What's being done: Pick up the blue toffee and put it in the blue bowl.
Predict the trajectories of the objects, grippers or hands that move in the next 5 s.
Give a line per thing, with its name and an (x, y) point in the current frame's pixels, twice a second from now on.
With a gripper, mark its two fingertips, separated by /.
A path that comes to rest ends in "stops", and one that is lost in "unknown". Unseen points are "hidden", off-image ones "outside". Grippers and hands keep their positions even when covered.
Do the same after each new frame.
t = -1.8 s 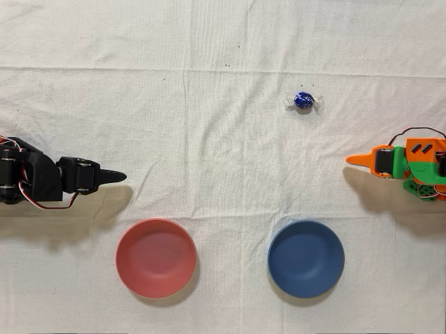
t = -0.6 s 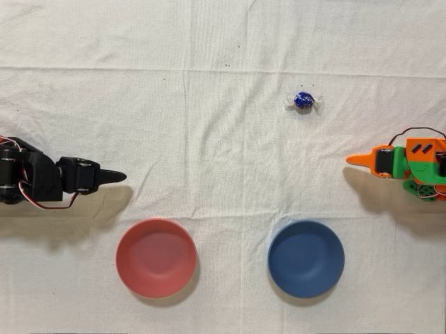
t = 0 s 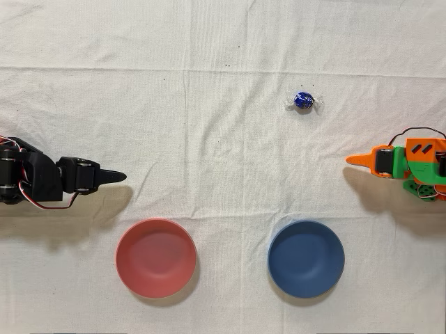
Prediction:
gripper: (339, 159)/(339, 159) (339, 161)/(339, 161) (339, 168)/(339, 168) (345, 156)/(345, 156) (348, 127)/(348, 127) (338, 102)/(338, 102) (318, 100)/(320, 101) (308, 96)/(317, 106) (307, 90)/(319, 104) (296, 98)/(309, 111) (290, 101)/(304, 114)

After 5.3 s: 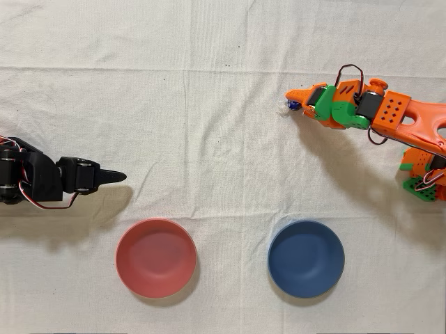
blue wrapped toffee: (295, 103) (299, 100) (303, 97) (306, 96) (307, 98) (307, 101) (307, 104) (307, 129) (309, 187) (316, 239) (315, 251)
gripper: (288, 102)/(302, 115) (283, 101)/(295, 110) (282, 100)/(286, 103) (282, 100)/(294, 110) (290, 93)/(304, 105) (291, 90)/(298, 96) (295, 95)/(301, 99) (295, 119)/(301, 120) (293, 180)/(298, 176) (326, 269)/(327, 260) (318, 275)/(320, 268)

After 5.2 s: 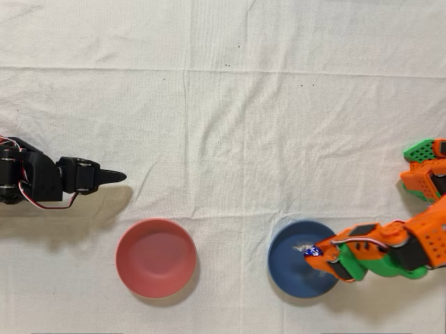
blue wrapped toffee: (314, 255) (298, 258) (290, 262) (288, 266) stops
gripper: (305, 267)/(308, 260) (296, 268)/(300, 258) (296, 261)/(305, 242) (313, 231)/(315, 226) (347, 173)/(347, 173) (364, 155)/(364, 155) (350, 155)/(350, 155) (334, 166)/(334, 166) (339, 167)/(339, 167) (339, 163)/(339, 163) (339, 163)/(339, 163)

